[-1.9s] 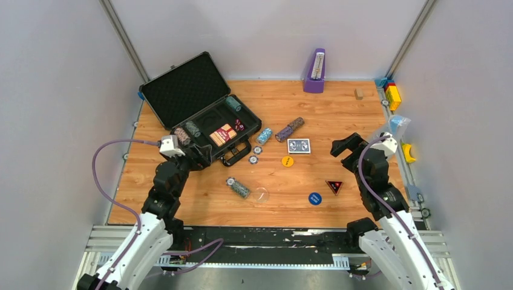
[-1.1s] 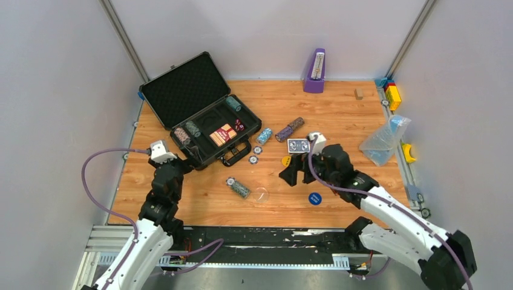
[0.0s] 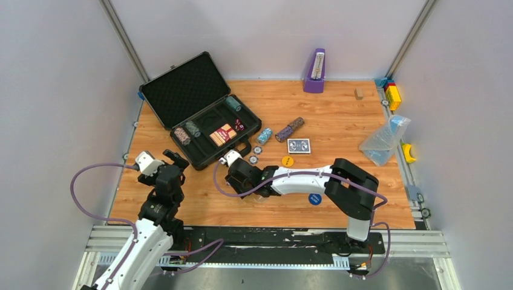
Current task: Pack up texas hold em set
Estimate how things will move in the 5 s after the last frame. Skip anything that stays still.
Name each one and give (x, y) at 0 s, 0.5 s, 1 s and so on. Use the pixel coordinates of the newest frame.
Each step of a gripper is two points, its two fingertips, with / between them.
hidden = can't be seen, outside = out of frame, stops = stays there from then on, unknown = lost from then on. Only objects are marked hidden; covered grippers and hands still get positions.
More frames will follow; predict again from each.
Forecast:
robot's left gripper: (159, 169)/(175, 153) (157, 171)/(173, 155) (156, 172)/(171, 155) (155, 172)/(170, 155) (161, 165)/(178, 151) (181, 160)/(198, 152) (199, 154)/(199, 154) (188, 155)/(189, 154) (193, 150)/(193, 149) (192, 149)/(192, 149) (189, 163)/(207, 154)
robot's right gripper: (239, 188)/(246, 182) (214, 144)/(223, 138) (203, 141)/(211, 136) (189, 145)/(196, 140) (191, 137)/(209, 129) (248, 141)/(271, 133) (267, 156)/(290, 149) stops

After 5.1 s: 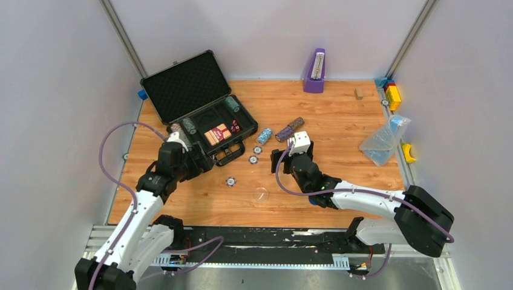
robot's left gripper: (196, 170)/(214, 162) (212, 180)/(233, 177) (220, 182)/(239, 183) (222, 180)/(236, 181) (225, 181)/(236, 181) (227, 181)/(235, 182) (227, 181)/(234, 181) (223, 176)/(241, 177) (226, 183)/(241, 184) (228, 183)/(237, 184) (233, 182)/(233, 182)

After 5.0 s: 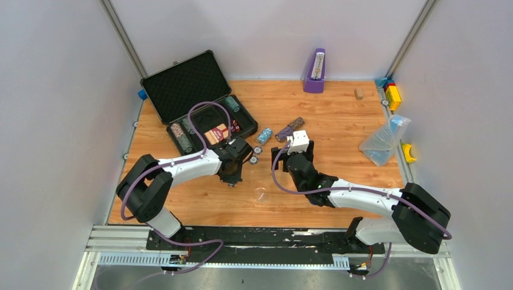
black and white poker chip: (231, 183) (232, 183) hidden hidden (244, 162) (244, 162) (244, 162) (244, 162) hidden hidden hidden
robot's left gripper: (234, 182)/(234, 182) (221, 181)/(240, 183) (233, 182)/(234, 183) (223, 180)/(243, 182) (222, 175)/(242, 175) (193, 156)/(215, 152) (171, 161)/(192, 153) (166, 162)/(186, 153) stops
robot's right gripper: (273, 153)/(297, 149) (274, 153)/(297, 149) (274, 153)/(297, 149) (274, 153)/(297, 149) (270, 156)/(293, 151) (258, 177)/(279, 168) (254, 198)/(274, 188) (255, 197)/(267, 192) (223, 150)/(237, 143) (203, 105)/(218, 100) (197, 108)/(210, 102)

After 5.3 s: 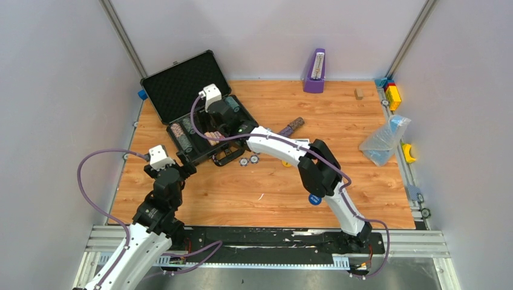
robot's left gripper: (167, 164)/(187, 155) (167, 164)/(187, 156) (168, 164)/(188, 156) (177, 164)/(198, 158) stops
robot's right gripper: (203, 119)/(215, 113) (210, 127)/(222, 122) (214, 134)/(234, 127) (253, 136)/(270, 133) (300, 170)/(324, 178) (308, 193)/(330, 202) (304, 195)/(322, 203) (307, 196)/(319, 201) (306, 196)/(318, 200) (303, 192)/(303, 192) (287, 177)/(311, 182)

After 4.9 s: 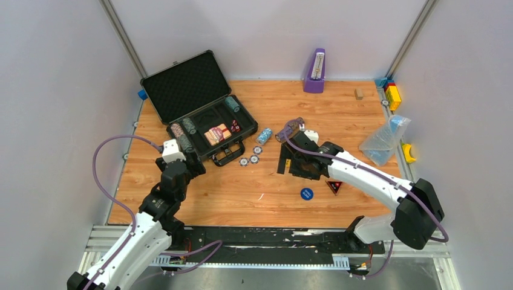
blue round blind button: (307, 194) (307, 194) (308, 194) (308, 194) (307, 193) (305, 192) (304, 192) (292, 191) (284, 190) (269, 189) hidden
robot's right gripper: (281, 171)/(305, 175) (301, 196)/(324, 201) (295, 190)/(317, 195) (295, 190)/(317, 195) (295, 190)/(317, 194) (300, 190)/(311, 192) (299, 190)/(310, 192) (281, 172)/(298, 176) (277, 188)/(299, 189) (280, 188)/(289, 188) (282, 186)/(283, 186)

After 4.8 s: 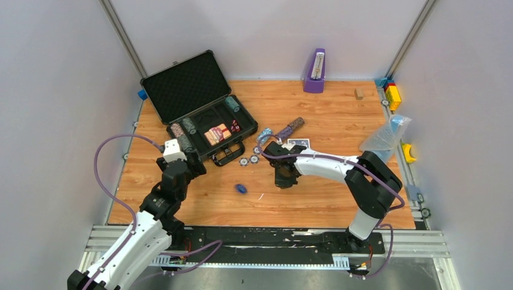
blue round blind button: (240, 188) hidden (138, 182) stops
yellow round blind button: hidden hidden (288, 162) (288, 162) (288, 162) (288, 162) (286, 162) (285, 167) (275, 168) stops
robot's right gripper: (282, 187)/(283, 187) (274, 181)/(296, 182) (277, 157)/(299, 159) (278, 157)/(297, 159) (282, 158)/(296, 159) (281, 159)/(295, 159) (281, 160)/(291, 160) (281, 163)/(291, 163) (266, 156)/(285, 156) (267, 168)/(288, 166) (268, 169)/(285, 168)

